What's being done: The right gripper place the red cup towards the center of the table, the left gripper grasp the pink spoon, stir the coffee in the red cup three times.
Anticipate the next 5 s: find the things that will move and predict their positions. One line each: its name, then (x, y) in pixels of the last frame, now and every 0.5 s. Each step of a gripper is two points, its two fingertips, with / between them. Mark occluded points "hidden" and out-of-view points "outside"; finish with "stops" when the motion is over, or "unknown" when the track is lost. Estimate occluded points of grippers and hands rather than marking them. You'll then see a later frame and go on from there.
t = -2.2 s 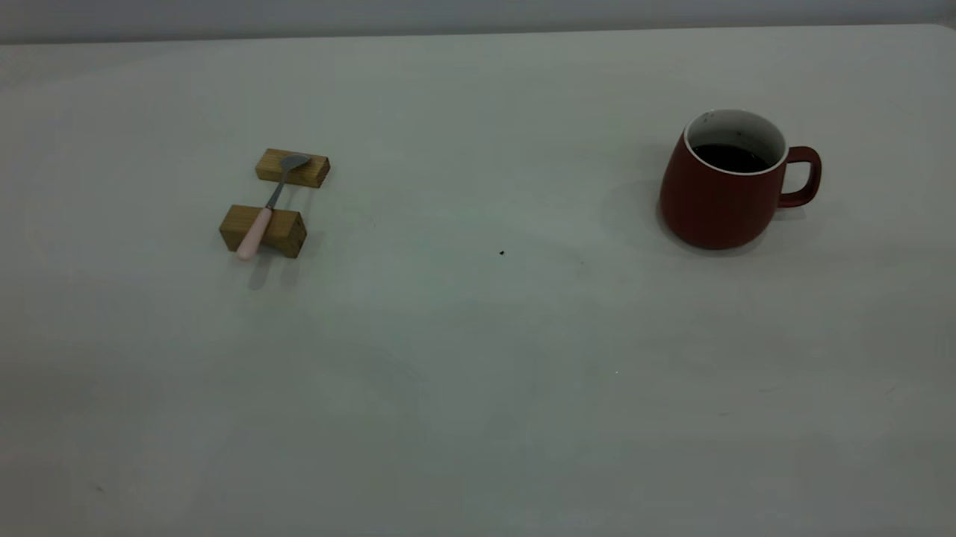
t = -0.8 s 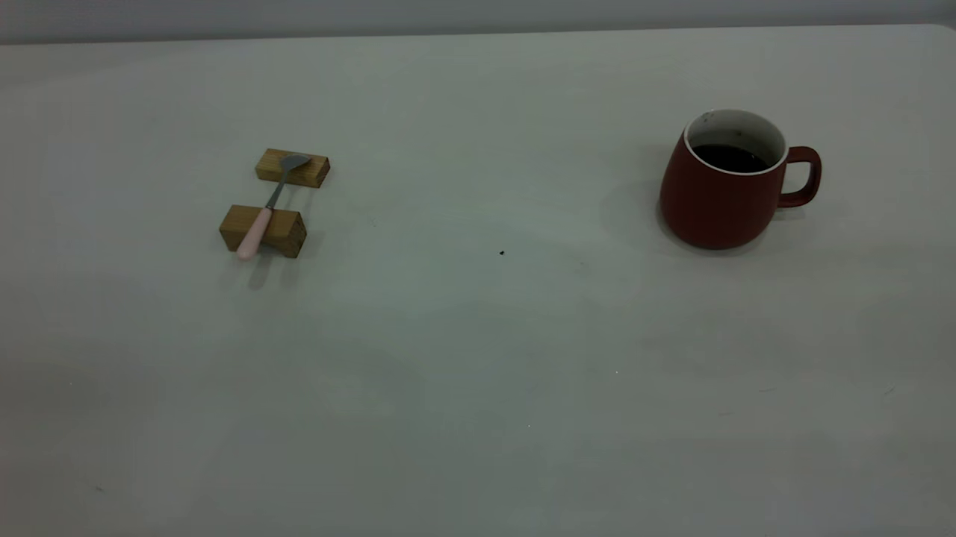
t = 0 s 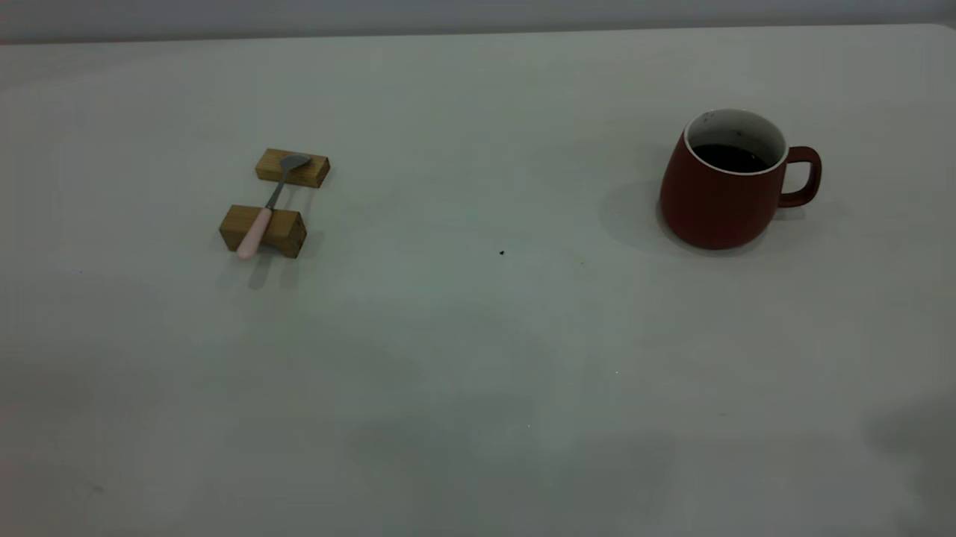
red cup: (730, 179) (730, 179) (730, 179) (730, 179) (730, 179) (669, 187) (563, 203) (518, 210) (509, 212) stops
robot's right gripper: outside (910, 110)/outside (829, 190)/(841, 130) (818, 175)/(824, 118) (795, 207)/(790, 154) (726, 208)/(723, 155) (602, 223)/(606, 169) (550, 196)/(563, 146) outside outside outside

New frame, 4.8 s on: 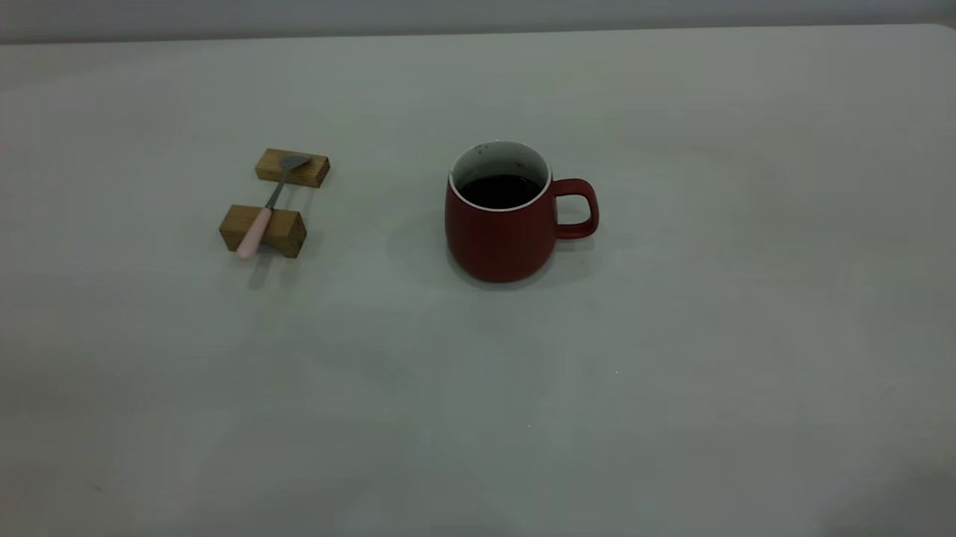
robot's left gripper: outside outside outside outside outside outside outside/(74, 49) (158, 182)/(234, 182) (218, 241)/(284, 241) (237, 251)/(280, 252) (251, 261)/(268, 261)

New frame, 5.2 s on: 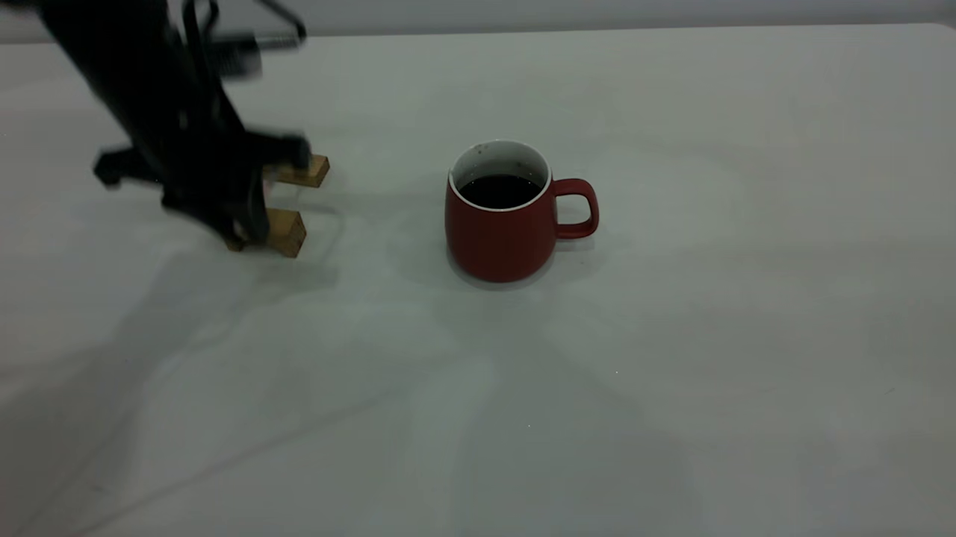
pink-handled spoon: (267, 185) (345, 38) (465, 50) (507, 101) (512, 170) (504, 167) (502, 175) (503, 185) (501, 193) (490, 194) (505, 193)
robot's left gripper: (245, 238)/(263, 237) (391, 37)/(402, 16) outside (547, 59)/(543, 47) (553, 105)/(551, 91) (541, 126)/(539, 113) (556, 109)/(554, 98) (558, 90)/(556, 77) (534, 110)/(532, 96) (534, 149)/(535, 135) (533, 140)/(533, 123)

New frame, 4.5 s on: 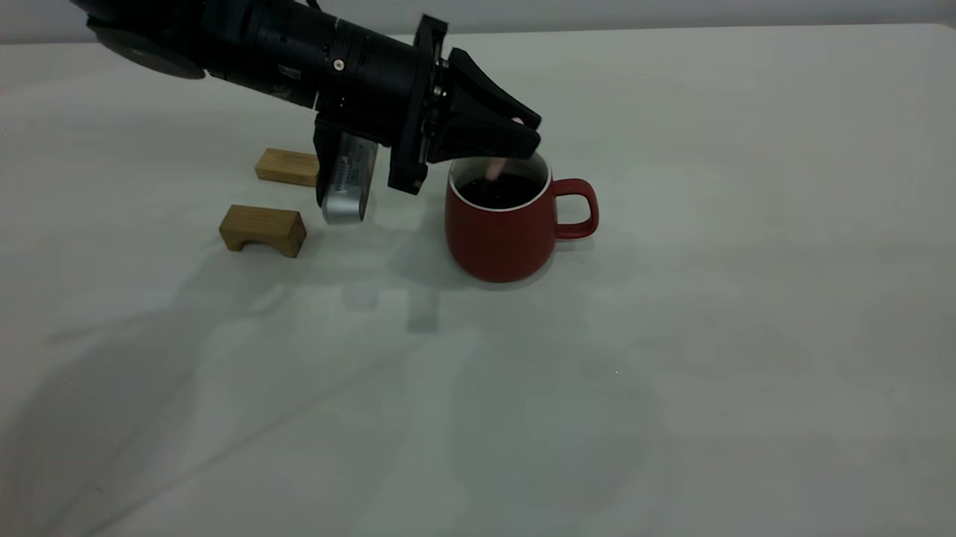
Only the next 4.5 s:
pink-handled spoon: (488, 192) (506, 193) (515, 196) stops
robot's left gripper: (533, 147)/(534, 132) (533, 142)/(533, 124) (518, 178)/(529, 118) outside outside outside outside outside outside outside

